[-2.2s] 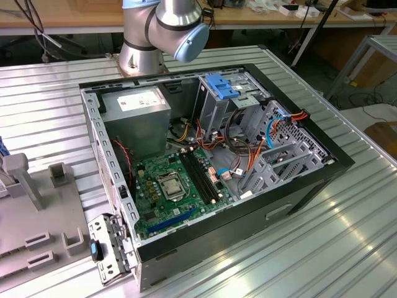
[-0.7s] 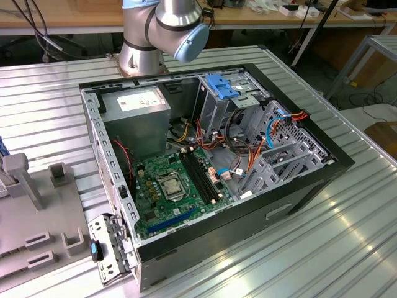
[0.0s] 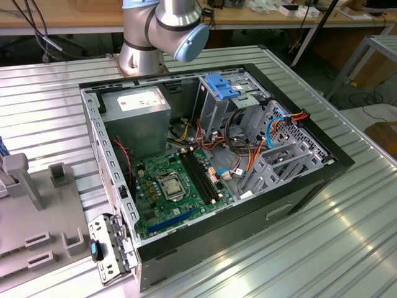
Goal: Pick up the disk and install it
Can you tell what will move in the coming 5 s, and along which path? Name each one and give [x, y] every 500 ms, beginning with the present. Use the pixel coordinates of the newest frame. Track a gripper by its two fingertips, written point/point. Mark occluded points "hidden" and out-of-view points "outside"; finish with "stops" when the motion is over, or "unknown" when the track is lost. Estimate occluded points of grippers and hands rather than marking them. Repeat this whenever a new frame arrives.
hard disk in blue caddy: [1, 166] [1, 166] [1, 166] [1, 166] [1, 166] [1, 166] [1, 165] [1, 163] [1, 161] [1, 159] [1, 156]

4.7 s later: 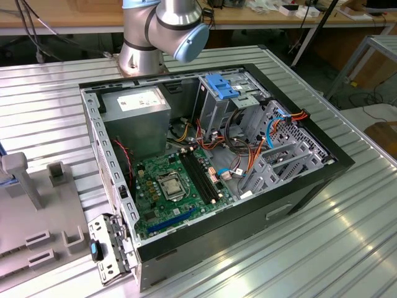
hard disk in blue caddy: [1, 158] [0, 155] [0, 153] [0, 150] [0, 147] [0, 144] hidden hidden hidden hidden hidden

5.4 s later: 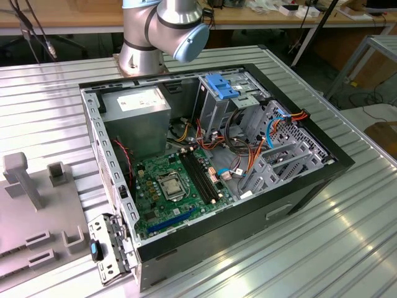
hard disk in blue caddy: hidden hidden hidden hidden [0, 78] [2, 64] [4, 49] [11, 46] [17, 43] [30, 43] [43, 42]
gripper: outside outside outside outside outside outside outside outside outside outside outside/[4, 8]

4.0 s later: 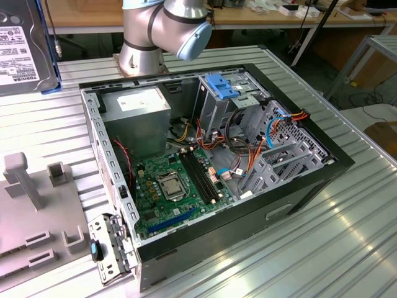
hard disk in blue caddy: [17, 43] [30, 43] [43, 42] [56, 41] [68, 40] [83, 40] [96, 39] [102, 40] [116, 40] [126, 40] [135, 40]
gripper: outside outside outside/[4, 8] outside/[27, 8] outside/[47, 8] outside/[66, 8] outside/[77, 9] [80, 1]/[85, 11] [91, 2]/[97, 12] [104, 2]/[110, 12] [117, 3]/[124, 12]

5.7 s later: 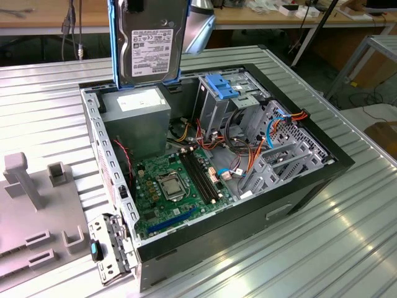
hard disk in blue caddy: [150, 40] [157, 40] [164, 41] [171, 44] [177, 47] [181, 49] [186, 50] [189, 51] [193, 51] [197, 51] [200, 51]
gripper: [133, 4]/[140, 13] [142, 5]/[149, 14] [148, 6]/[155, 15] [154, 9]/[161, 18] [160, 12]/[168, 21] [165, 14]/[173, 24] [170, 16]/[178, 26] [180, 19]/[188, 28] [186, 19]/[195, 29] stops

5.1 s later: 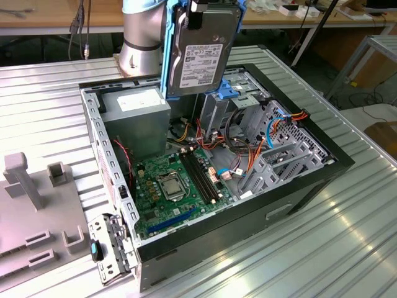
hard disk in blue caddy: [201, 52] [201, 52] [202, 52] [202, 52] [204, 54] [206, 56] [208, 58] [212, 61] [217, 66] [221, 68] [223, 70]
gripper: [188, 19]/[196, 29] [188, 19]/[197, 29] [189, 19]/[197, 29] [189, 19]/[198, 29] [189, 19]/[198, 29] [193, 25]/[202, 35] [195, 26]/[203, 36] [200, 29]/[209, 39] [205, 33]/[214, 43] [209, 35]/[218, 46] [213, 38]/[222, 48]

